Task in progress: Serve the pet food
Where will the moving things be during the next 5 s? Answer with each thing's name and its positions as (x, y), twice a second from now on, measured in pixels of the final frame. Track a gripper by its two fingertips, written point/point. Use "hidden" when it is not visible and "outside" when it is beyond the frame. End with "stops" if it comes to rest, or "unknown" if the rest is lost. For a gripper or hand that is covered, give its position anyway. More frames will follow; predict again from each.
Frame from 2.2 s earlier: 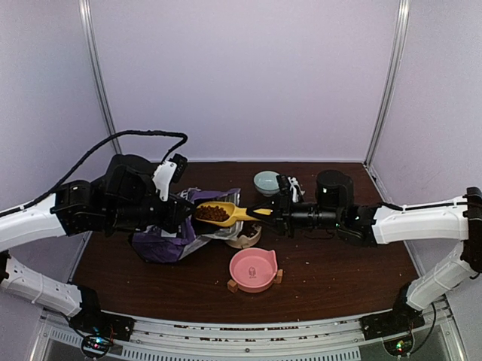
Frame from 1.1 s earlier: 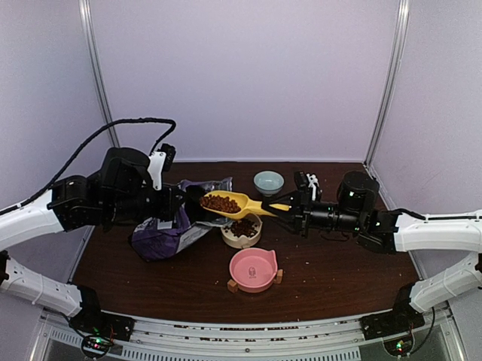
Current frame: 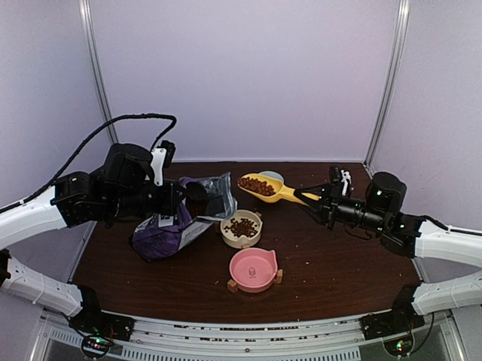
yellow plastic scoop: (272, 189) (272, 210) (272, 223) (272, 219) (271, 217) (270, 216) (268, 215) (266, 207) (262, 183) (249, 184) (228, 208)
robot's left gripper: (185, 192)/(185, 192) (184, 192)/(185, 192) (183, 192)/(184, 192) (183, 191)/(183, 191) (182, 191)/(182, 191) (182, 191)/(182, 191) (182, 191)/(182, 191) (182, 191)/(182, 191) (185, 193)/(185, 193) (185, 197)/(186, 197) (190, 201)/(190, 201)
robot's right gripper: (295, 193)/(296, 199) (290, 211)/(292, 216) (288, 222)/(292, 226) (286, 218)/(290, 221) (283, 216)/(288, 218) (280, 216)/(285, 218) (277, 216)/(283, 216) (271, 216)/(278, 215) (290, 179)/(295, 179) (262, 195)/(267, 195) (242, 208)/(248, 206)

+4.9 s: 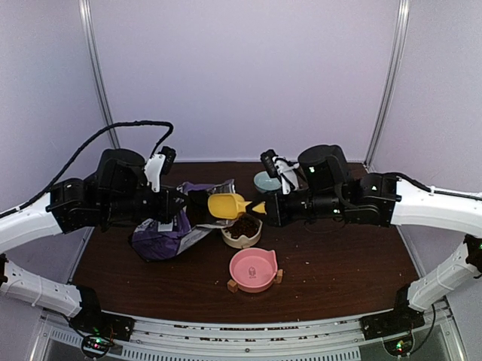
yellow plastic scoop: (233, 206) (213, 212) (209, 218) (207, 218) (203, 218) (194, 224) (193, 228) (191, 229) (196, 226) (207, 220) (223, 212)
robot's left gripper: (187, 199)/(187, 199) (196, 209)/(197, 209) (198, 208)/(198, 208) (199, 209)/(200, 209) (202, 209)/(203, 209) (203, 214)/(203, 214) (204, 217)/(205, 217) (204, 218)/(204, 218) (199, 213)/(200, 213) (194, 210)/(195, 210) (191, 208)/(191, 208)
robot's right gripper: (249, 208)/(255, 207) (222, 214)/(228, 211) (219, 220)/(226, 217) (216, 221)/(222, 219) (219, 211)/(226, 208) (204, 224)/(210, 221) (213, 222)/(219, 220) (205, 234)/(210, 232) (202, 231)/(207, 231) (225, 215)/(229, 217) (250, 208)/(252, 212)

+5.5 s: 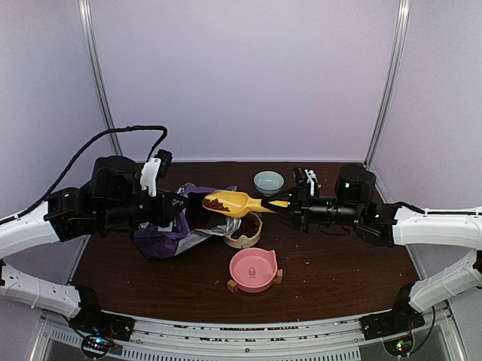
yellow plastic scoop: (239, 204) (254, 218) (269, 232) (280, 251) (287, 255) (290, 251) (290, 241) (287, 224) (258, 210) (223, 214) (201, 222)
robot's left gripper: (186, 201)/(187, 201) (190, 193)/(190, 193) (188, 190)/(188, 190) (188, 190)/(188, 190) (187, 190)/(187, 190) (184, 191)/(184, 191) (185, 192)/(185, 192) (183, 196)/(184, 196) (190, 206)/(190, 206) (196, 208)/(197, 208) (205, 214)/(205, 214)
robot's right gripper: (263, 203)/(264, 209) (277, 201)/(278, 207) (298, 224)/(298, 229) (303, 251)/(305, 254) (308, 251)/(311, 254) (308, 246)/(312, 248) (309, 239)/(314, 241) (308, 226)/(313, 226) (267, 210)/(271, 210) (218, 216)/(225, 214) (210, 225)/(215, 222)

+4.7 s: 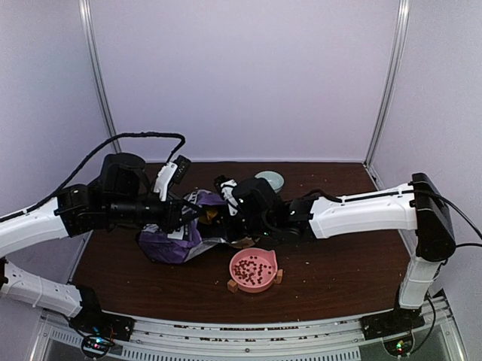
yellow plastic scoop: (209, 215) (198, 221) (194, 224) (198, 225) (204, 223) (198, 230) (197, 226) (222, 214) (233, 208) (241, 205) (247, 201)
robot's left gripper: (201, 212)/(202, 212) (205, 212)/(205, 212) (208, 213)/(208, 213) (210, 213)/(210, 213) (211, 212)/(211, 212) (211, 215)/(211, 216) (210, 211)/(210, 211) (206, 205)/(206, 205) (201, 203)/(201, 203) (197, 200)/(197, 200) (194, 196)/(194, 196)
robot's right gripper: (216, 220)/(222, 217) (220, 215)/(226, 212) (211, 222)/(217, 219) (213, 221)/(219, 219) (216, 225)/(222, 223) (207, 236)/(212, 235) (207, 228)/(212, 229) (232, 211)/(236, 215) (254, 200)/(256, 206) (264, 206)/(266, 211) (271, 200)/(272, 206)

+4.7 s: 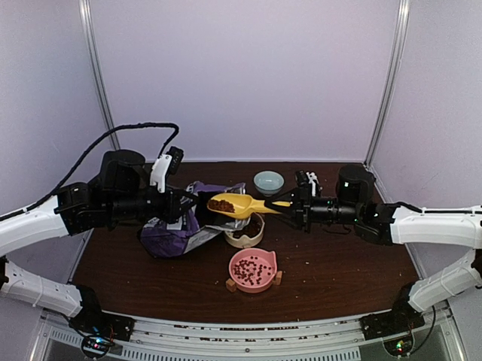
yellow plastic scoop: (242, 206) (250, 198) (260, 210) (273, 230) (285, 250) (290, 255) (291, 251) (292, 247) (290, 245) (287, 243) (294, 225)
robot's left gripper: (196, 199)/(196, 199) (193, 194)/(193, 194) (191, 190)/(191, 190) (187, 185)/(187, 185) stops
robot's right gripper: (266, 204)/(267, 209) (275, 198)/(275, 204) (294, 204)/(294, 210) (309, 237)/(309, 242) (311, 256)/(313, 259) (313, 254)/(315, 256) (314, 248)/(317, 250) (313, 244)/(317, 245) (305, 244)/(310, 244) (301, 241)/(306, 239) (310, 223)/(315, 221)

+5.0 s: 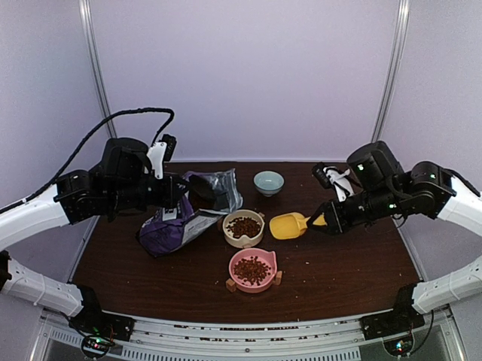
yellow plastic scoop: (294, 225) (309, 236) (302, 237) (299, 236) (302, 241) (301, 247) stops
purple and silver pet food bag: (188, 212) (186, 211) (183, 211) (183, 211) (182, 211) (178, 216) (172, 235) (174, 240) stops
robot's left gripper: (188, 185)/(188, 185) (180, 182)/(180, 182) (171, 180)/(172, 180) (172, 180)/(172, 180) (170, 180)/(170, 180) (159, 177)/(159, 178) (151, 189)/(151, 189) (153, 196)/(153, 196) (153, 196)/(153, 196) (152, 196)/(153, 196) (144, 183)/(153, 200)
robot's right gripper: (310, 223)/(315, 221) (318, 237)/(323, 239) (313, 239)/(317, 242) (309, 243)/(314, 248) (312, 247)/(328, 256) (322, 223)/(342, 229) (292, 206)/(304, 202) (234, 231)/(241, 213) (213, 236)/(217, 216) (205, 243)/(207, 225) (205, 222)/(205, 222)

